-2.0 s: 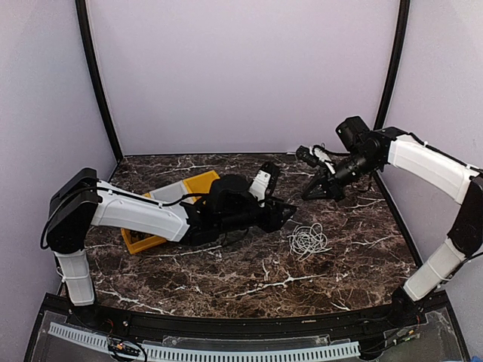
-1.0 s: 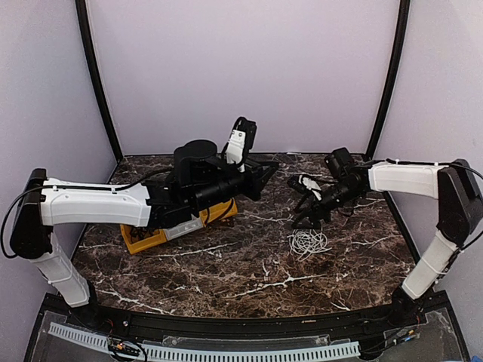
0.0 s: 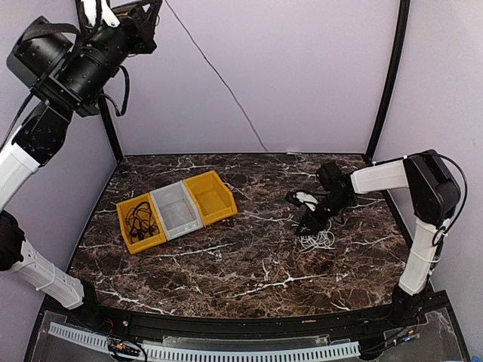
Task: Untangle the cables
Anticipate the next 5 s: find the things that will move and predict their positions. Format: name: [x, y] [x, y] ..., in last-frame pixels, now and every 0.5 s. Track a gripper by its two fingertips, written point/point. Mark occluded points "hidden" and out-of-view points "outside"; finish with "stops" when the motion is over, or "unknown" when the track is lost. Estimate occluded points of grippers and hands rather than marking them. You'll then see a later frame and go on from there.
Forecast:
long thin black cable: [232, 100] [203, 114] [182, 124] [196, 128] [176, 145] [168, 129] [170, 124] [167, 118] [170, 119] [182, 136] [184, 166]
robot's left gripper: outside outside [159, 34]/[159, 34] [155, 45]/[156, 45] [177, 67]/[178, 67] [154, 43]/[154, 43] [152, 24]/[152, 24] [140, 11]/[141, 11] outside [191, 71]/[191, 71] [178, 123]/[178, 123]
robot's right gripper: [298, 234]/[302, 226] [298, 233]/[304, 223] [304, 230]/[313, 213] [307, 202]/[318, 182] [311, 235]/[319, 214] [310, 234]/[318, 212] [310, 235]/[318, 213] [310, 236]/[318, 214] [310, 236]/[318, 215] [310, 239]/[317, 217] [280, 214]/[284, 194]

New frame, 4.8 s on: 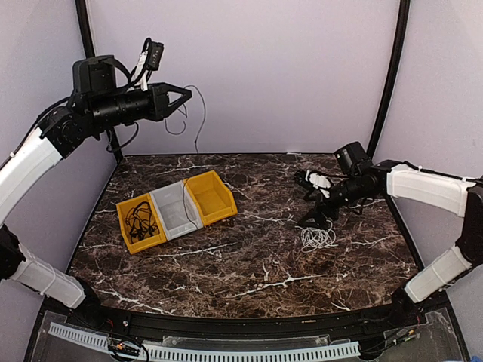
long thin black cable: [189, 152] [176, 190] [176, 195] [176, 195] [158, 178] [151, 162] [157, 152] [166, 144] [172, 163] [172, 192] [174, 203]
robot's left gripper: [190, 94]/[190, 94] [169, 150]/[169, 150] [174, 158]/[174, 158] [174, 158]/[174, 158] [144, 126]/[144, 126] [134, 88]/[134, 88] [157, 73]/[157, 73] [166, 63]/[166, 63] [172, 109]/[172, 109] [160, 140]/[160, 140] [171, 177]/[171, 177]
robot's right gripper: [299, 224]/[304, 200] [255, 230]/[259, 213] [242, 227]/[246, 216] [237, 219]/[237, 219] [209, 212]/[209, 212] [184, 197]/[184, 197] [184, 206]/[185, 204] [190, 217]/[195, 205] [236, 210]/[240, 194] [304, 203]/[311, 189] [319, 201]/[327, 188]

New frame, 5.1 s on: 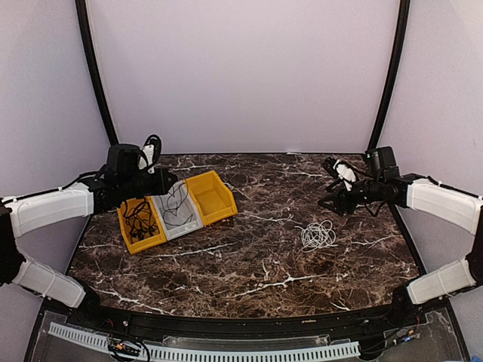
short thin black cable: [311, 240] [311, 240] [311, 240] [311, 240] [311, 240] [311, 240] [311, 240] [311, 240] [311, 240] [308, 234] [299, 218]
robot's left gripper: [176, 179]/[176, 179] [177, 189]/[177, 189] [174, 204]/[174, 204] [174, 206]/[182, 206] [159, 186]/[171, 185] [203, 171]/[212, 174] [269, 237]/[278, 244] [287, 242]/[293, 249] [293, 249]/[295, 250] [292, 236]/[292, 236] [286, 200]/[286, 200]
robot's right gripper: [319, 203]/[327, 190] [318, 206]/[325, 192] [317, 210]/[324, 196] [317, 211]/[324, 197] [317, 211]/[325, 198] [322, 202]/[330, 188] [320, 227]/[325, 214] [317, 232]/[322, 218] [317, 233]/[322, 219] [315, 230]/[320, 214] [297, 230]/[302, 217]

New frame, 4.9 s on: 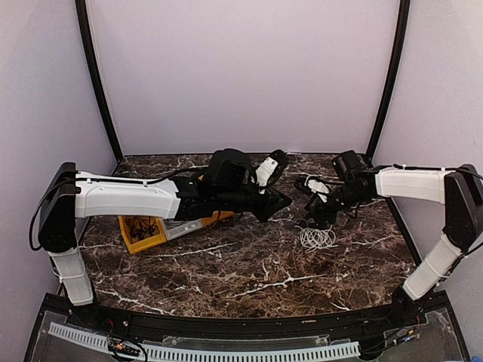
short thin black cable: [303, 224] [285, 202] [212, 88] [190, 128] [183, 177] [179, 201] [176, 209] stops
robot's left gripper: [290, 203]/[290, 203] [262, 168]/[262, 168] [184, 71]/[184, 71] [183, 118]/[183, 118] [174, 157]/[174, 157] [169, 184]/[169, 184] [172, 203]/[172, 203] [160, 184]/[172, 184] [183, 152]/[210, 160] [221, 177]/[240, 179] [219, 182]/[244, 184]
robot's right gripper: [300, 225]/[306, 210] [299, 233]/[302, 227] [300, 238]/[304, 229] [305, 217]/[311, 201] [321, 224]/[329, 207] [319, 224]/[328, 205] [318, 225]/[327, 206] [318, 205]/[330, 184] [329, 178]/[343, 162] [310, 224]/[314, 212] [300, 235]/[303, 227]

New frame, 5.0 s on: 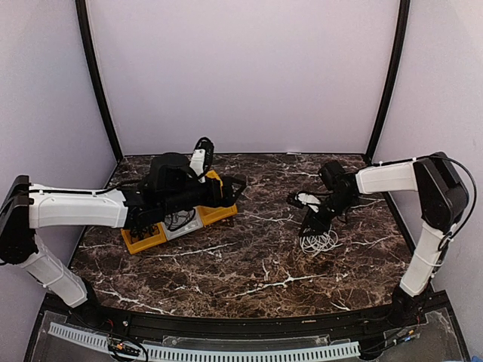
white cable: [318, 240] [317, 235] [313, 207] [293, 240] [298, 238] [313, 223] [318, 219] [314, 225] [310, 228] [323, 214] [325, 215]
robot's left gripper: [219, 182]/[244, 184] [212, 183]/[232, 186] [264, 198]/[285, 216] [290, 194]/[305, 211] [315, 200]/[321, 209] [315, 230]/[317, 235] [309, 243]/[312, 247] [291, 225]/[299, 235] [296, 201]/[313, 218] [318, 232]/[326, 240] [312, 243]/[318, 250]
robot's right gripper: [300, 235]/[303, 227] [297, 228]/[298, 227] [307, 179]/[307, 178] [306, 191]/[306, 190] [303, 174]/[303, 174] [339, 76]/[339, 75] [355, 53]/[355, 53] [349, 75]/[349, 74] [342, 87]/[342, 87] [371, 15]/[371, 15] outside

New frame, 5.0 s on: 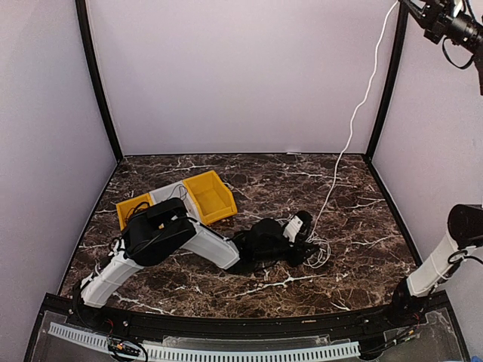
white cable: [326, 214] [307, 233] [303, 253] [302, 255] [304, 255] [306, 255] [315, 224] [322, 191] [310, 171] [305, 195] [304, 212]
robot's left gripper: [313, 243]/[318, 249] [291, 242]/[297, 248] [291, 238]/[298, 246] [286, 236]/[298, 248] [286, 232]/[299, 244] [312, 226]/[319, 234] [310, 247]/[313, 251] [304, 252]/[308, 257] [288, 256]/[292, 261] [266, 235]/[278, 251] [288, 193]/[309, 208]
robot's right gripper: outside [370, 108]/[370, 107] [368, 198]/[377, 185] [330, 245]/[331, 228] [315, 245]/[315, 244] [317, 230]/[317, 230] [326, 148]/[326, 147] [348, 64]/[349, 64] [348, 33]/[348, 32] [311, 131]/[311, 131] [302, 155]/[302, 154]

